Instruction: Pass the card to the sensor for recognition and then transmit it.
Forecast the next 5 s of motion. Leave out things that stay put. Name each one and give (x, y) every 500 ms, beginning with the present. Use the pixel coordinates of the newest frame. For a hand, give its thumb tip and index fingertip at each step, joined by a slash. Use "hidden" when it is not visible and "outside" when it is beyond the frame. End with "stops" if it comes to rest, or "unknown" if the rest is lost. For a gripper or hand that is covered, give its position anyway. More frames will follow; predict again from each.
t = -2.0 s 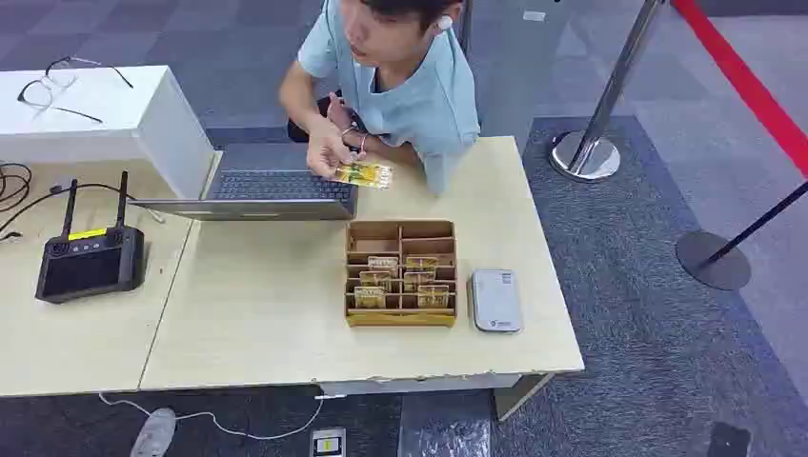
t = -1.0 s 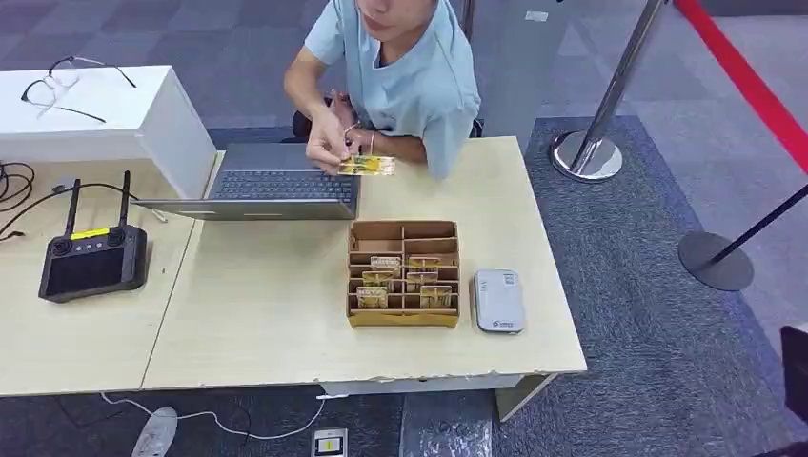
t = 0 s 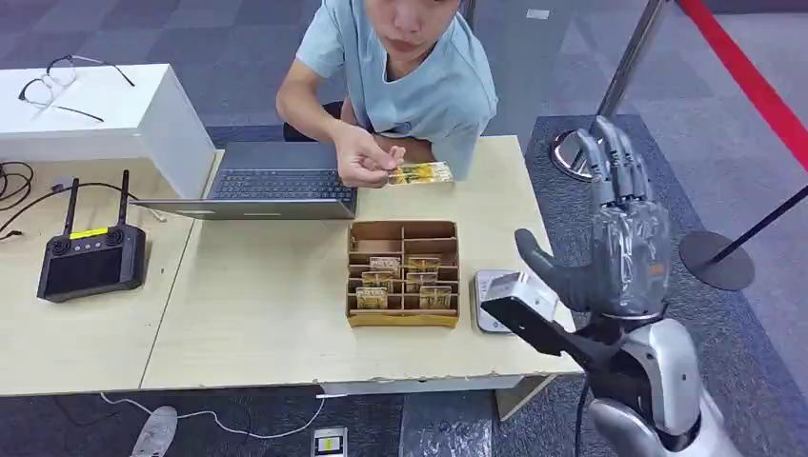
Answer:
yellow printed card: (419, 173) (442, 213) (462, 254) (441, 254) (431, 239) (428, 238) (453, 237) (494, 248) (500, 267) (496, 278) (492, 287)
human hand on the left: (394, 164)/(386, 177) (415, 205)/(409, 212) (437, 242)/(431, 250) (414, 244)/(409, 252) (409, 242)/(410, 254) (386, 232)/(401, 218) (286, 119)/(296, 124) outside outside outside outside
human hand on the right: (353, 109)/(347, 100) (355, 107)/(348, 98) (355, 104)/(348, 93) (353, 104)/(347, 93) (353, 104)/(346, 93) (352, 104)/(345, 94) (352, 105)/(345, 96) (344, 118)/(336, 119) (386, 137)/(390, 152) (402, 149)/(412, 167) (409, 158)/(421, 177)
robot hand: (520, 234)/(581, 131) (487, 250)/(523, 163) (444, 270)/(473, 178) (441, 269)/(447, 198) (451, 241)/(453, 228) (451, 240)/(451, 228) (474, 243)/(471, 232) (513, 254)/(510, 242) (519, 272)/(519, 260) (515, 283)/(515, 271) (510, 292)/(510, 280)

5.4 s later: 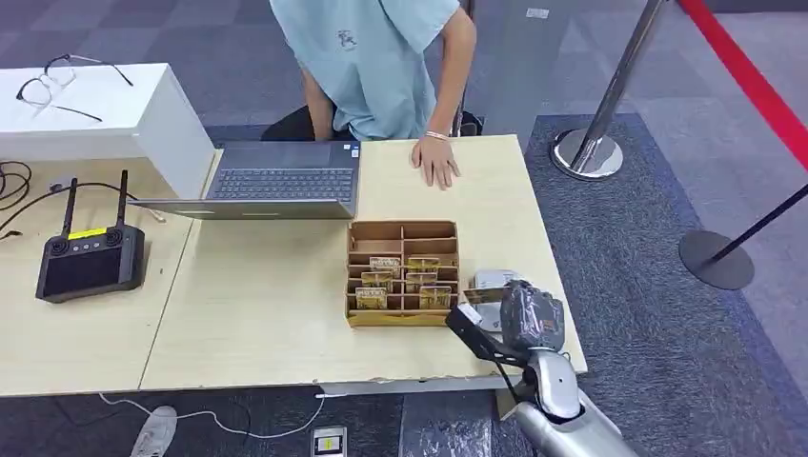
yellow printed card: (489, 294) (494, 292) (505, 284) (511, 273) (511, 264) (513, 269) (516, 280) (520, 284) (519, 285) (522, 244) (508, 199)
human hand on the right: (414, 165)/(429, 186) (416, 160)/(426, 180) (415, 157)/(424, 177) (336, 131)/(322, 146) (341, 133)/(328, 153) (340, 131)/(323, 153) (340, 131)/(323, 153) (340, 129)/(322, 143) outside outside outside
robot hand: (506, 299)/(506, 287) (512, 297)/(512, 284) (523, 289)/(523, 278) (526, 280)/(533, 268) (528, 274)/(535, 260) (529, 278)/(538, 265) (529, 289)/(537, 278) (531, 292)/(539, 281) (530, 293)/(538, 281) (536, 256)/(545, 243) (524, 210)/(532, 197)

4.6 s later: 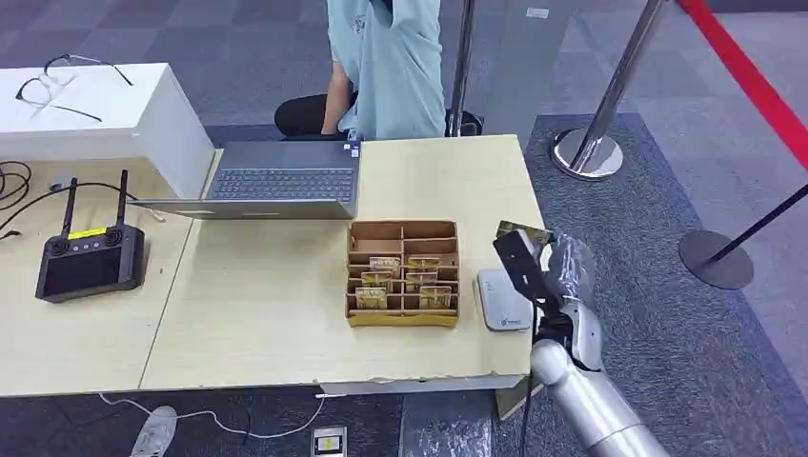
yellow printed card: (523, 234) (505, 190) (490, 162) (481, 155) (477, 156) (475, 154) (474, 153) (472, 150) (461, 149) (436, 149) (417, 149)
human hand on the left: outside (259, 119)/(251, 124) (269, 138)/(256, 150) (277, 151)/(258, 168) (283, 150)/(264, 167) (295, 146)/(281, 163) (308, 141)/(297, 160) (316, 137)/(306, 152) (311, 134)/(300, 143) (298, 134)/(285, 141) (289, 134)/(273, 139)
human hand on the right: outside outside outside outside outside outside outside outside (423, 152)/(419, 177) (410, 143)/(406, 167) (395, 133)/(390, 155)
robot hand: (538, 246)/(547, 234) (521, 201)/(529, 188) (506, 172)/(514, 158) (497, 165)/(504, 151) (493, 166)/(499, 150) (492, 164)/(498, 148) (491, 162)/(497, 145) (489, 160)/(495, 143) (486, 163)/(489, 143) (483, 172)/(478, 146) (477, 185)/(466, 151)

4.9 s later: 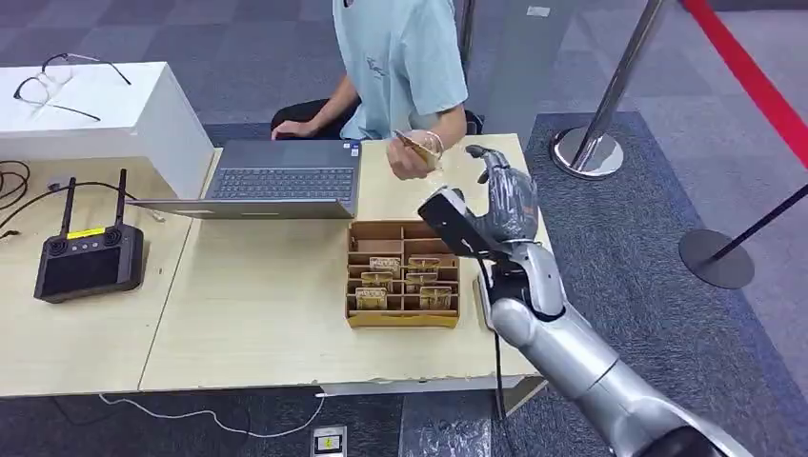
human hand on the right: (400, 136)/(395, 159) (373, 118)/(367, 137) (345, 100)/(339, 114) (340, 97)/(332, 111) stops
robot hand: (481, 179)/(468, 149) (463, 210)/(454, 158) (444, 240)/(440, 166) (423, 252)/(415, 184) (415, 263)/(406, 203) (417, 267)/(410, 218) (420, 269)/(417, 232) (423, 270)/(422, 245) (425, 272)/(423, 249) (426, 273)/(425, 254) (427, 274)/(425, 256)

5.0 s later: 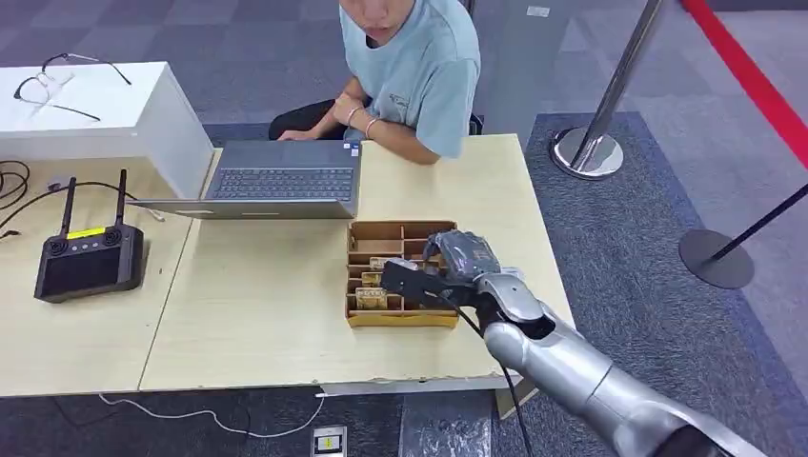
small gold card in clear case: (423, 266) (423, 266) (423, 266) (423, 266) (423, 266) (423, 269) (423, 263) (421, 236) (417, 212) (409, 194) (400, 179)
human hand on the right: (342, 97)/(333, 111) (342, 97)/(333, 111) (342, 97)/(333, 111) (342, 97)/(333, 111) (342, 97)/(333, 111) (343, 98)/(335, 112) (343, 98)/(335, 112) (325, 92)/(310, 92) (338, 108)/(320, 105) (397, 156)/(380, 168) (400, 160)/(390, 177)
robot hand: (427, 274)/(425, 256) (425, 271)/(424, 251) (425, 264)/(424, 241) (424, 267)/(421, 246) (422, 270)/(420, 251) (424, 273)/(423, 259) (427, 265)/(425, 254) (424, 240)/(422, 227) (421, 217)/(418, 204) (416, 199)/(415, 187) (408, 186)/(404, 170)

